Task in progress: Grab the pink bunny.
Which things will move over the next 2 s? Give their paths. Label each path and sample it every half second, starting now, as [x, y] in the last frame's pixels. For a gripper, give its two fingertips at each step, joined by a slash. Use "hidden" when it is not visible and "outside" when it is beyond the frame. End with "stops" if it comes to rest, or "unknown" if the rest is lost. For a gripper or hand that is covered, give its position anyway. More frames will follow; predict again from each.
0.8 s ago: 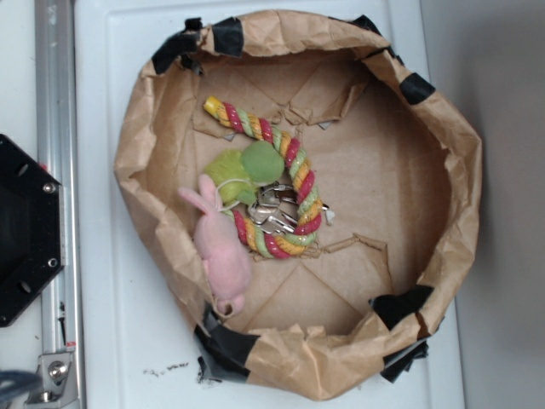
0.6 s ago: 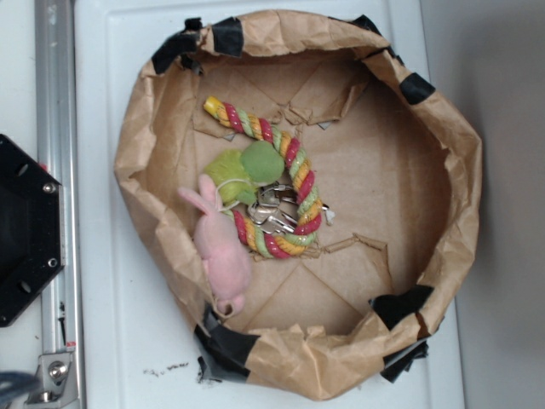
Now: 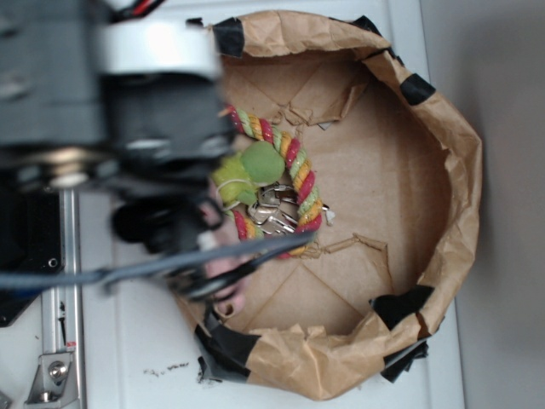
pink plush bunny: [220, 250] [220, 253] [222, 269] [220, 273] [217, 269]
black robot gripper: [106, 175]/[166, 213] [233, 181]/[291, 218] [213, 236]/[260, 261] [204, 255]/[242, 276] [204, 250]/[233, 272]

